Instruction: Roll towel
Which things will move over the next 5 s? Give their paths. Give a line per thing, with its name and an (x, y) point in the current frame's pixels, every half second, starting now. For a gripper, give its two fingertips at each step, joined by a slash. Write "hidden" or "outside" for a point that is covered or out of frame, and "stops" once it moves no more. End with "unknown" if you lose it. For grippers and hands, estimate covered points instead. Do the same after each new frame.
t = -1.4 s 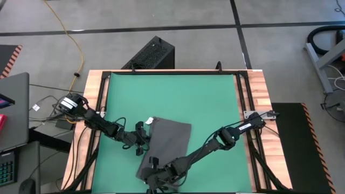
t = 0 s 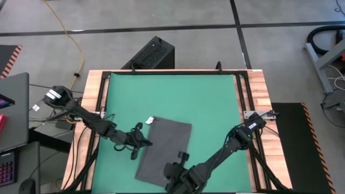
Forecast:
robot's left gripper: (153, 144)/(153, 144) (160, 146)/(160, 146) (158, 144)/(158, 144) (159, 139)/(159, 139) (149, 144)/(149, 144) (124, 182)/(120, 187) (147, 176)/(141, 185) (138, 158)/(131, 167) (145, 170)/(138, 175) (144, 170)/(138, 175) (145, 168)/(139, 172)
robot's right gripper: (168, 165)/(168, 165) (180, 157)/(180, 157) (177, 157)/(177, 157) (185, 152)/(185, 152) (184, 160)/(184, 160) (205, 175)/(205, 167) (199, 174)/(198, 164) (209, 143)/(208, 134) (194, 168)/(190, 160) (187, 178)/(181, 173) (187, 177)/(181, 172)

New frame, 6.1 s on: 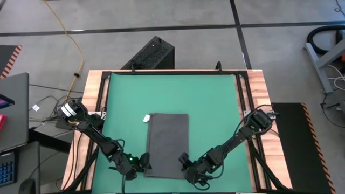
grey towel: (167, 146) (168, 145) (168, 145) (168, 145) (169, 145) (169, 145) (170, 147) (172, 148) (173, 148) (173, 146) (175, 144)
robot's left gripper: (152, 168)/(146, 171) (152, 167)/(147, 170) (152, 167)/(147, 170) (154, 166)/(149, 170) (153, 169)/(150, 171) (153, 167)/(153, 167) (156, 168)/(156, 168) (152, 170)/(152, 170) (151, 169)/(151, 169) (151, 164)/(151, 164) (155, 157)/(155, 157)
robot's right gripper: (187, 176)/(183, 170) (189, 176)/(184, 170) (191, 172)/(185, 167) (189, 172)/(183, 168) (188, 170)/(187, 169) (187, 169)/(187, 168) (189, 174)/(189, 174) (191, 178)/(191, 178) (191, 180)/(191, 179) (186, 172)/(186, 172) (189, 174)/(189, 174)

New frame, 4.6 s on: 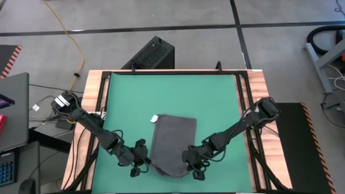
grey towel: (173, 145) (176, 144) (177, 142) (176, 139) (177, 136) (177, 133) (179, 132) stops
robot's left gripper: (152, 163)/(152, 163) (155, 156)/(155, 156) (156, 153)/(156, 153) (154, 155)/(154, 155) (155, 153)/(155, 153) (155, 151)/(155, 151) (152, 142)/(152, 142) (157, 142)/(157, 142) (166, 145)/(166, 145) stops
robot's right gripper: (187, 172)/(187, 172) (188, 175)/(188, 175) (189, 173)/(189, 173) (185, 165)/(185, 165) (195, 157)/(195, 157) (195, 152)/(195, 152) (197, 151)/(197, 151) (198, 150)/(198, 150) (198, 150)/(198, 150) (198, 150)/(198, 150) (195, 152)/(198, 150)

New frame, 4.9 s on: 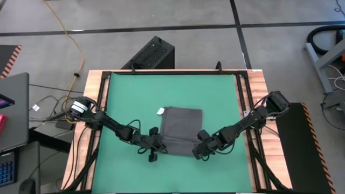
robot's left gripper: (165, 148)/(165, 148) (163, 148)/(163, 148) (165, 148)/(165, 148) (165, 145)/(165, 145) (165, 144)/(165, 144) (165, 150)/(165, 150) (166, 146)/(166, 146) (164, 149)/(164, 149) (162, 155)/(162, 155) stops
robot's right gripper: (196, 152)/(198, 151) (197, 156)/(200, 150) (201, 166)/(199, 157) (199, 165)/(196, 156) (198, 160)/(195, 152) (197, 159)/(193, 151) (198, 160)/(194, 153) (198, 155)/(198, 154) (198, 162)/(198, 161) (197, 160)/(197, 159) (195, 156)/(195, 155)

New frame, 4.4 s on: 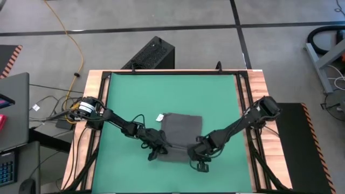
grey towel: (180, 137) (179, 136) (179, 135) (177, 133) (176, 129) (175, 126) (175, 126) (175, 126) (172, 125) (170, 125) (169, 124)
robot's left gripper: (162, 156)/(162, 156) (162, 156)/(162, 156) (162, 156)/(162, 156) (162, 156)/(162, 156) (162, 157)/(162, 157) (158, 155)/(158, 155) (169, 140)/(169, 140) (170, 142)/(170, 142) (167, 148)/(167, 148) (166, 149)/(166, 149) (164, 146)/(164, 146)
robot's right gripper: (196, 161)/(196, 160) (195, 157)/(196, 156) (197, 148)/(197, 147) (195, 142)/(195, 141) (195, 134)/(195, 133) (194, 130)/(194, 129) (193, 130)/(193, 129) (192, 129)/(192, 129) (192, 127)/(193, 127) (189, 123)/(189, 122) (190, 125)/(190, 124)

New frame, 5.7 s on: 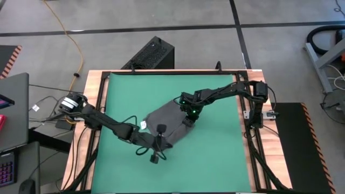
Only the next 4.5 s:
grey towel: (169, 124) (169, 124) (168, 124) (168, 123) (168, 122) (168, 122) (168, 122) (168, 125) (168, 129) (168, 133)
robot's left gripper: (173, 147)/(173, 147) (168, 144)/(168, 144) (163, 140)/(163, 140) (162, 141)/(162, 141) (162, 140)/(162, 140) (161, 141)/(161, 141) (162, 140)/(162, 140) (159, 141)/(159, 141) (156, 142)/(156, 142) (150, 147)/(150, 147)
robot's right gripper: (188, 124)/(189, 124) (188, 124)/(188, 124) (188, 124)/(188, 123) (187, 121)/(188, 120) (189, 118)/(191, 116) (183, 116)/(184, 113) (184, 118)/(184, 116) (185, 123)/(185, 121) (185, 136)/(186, 134) (185, 139)/(185, 136)

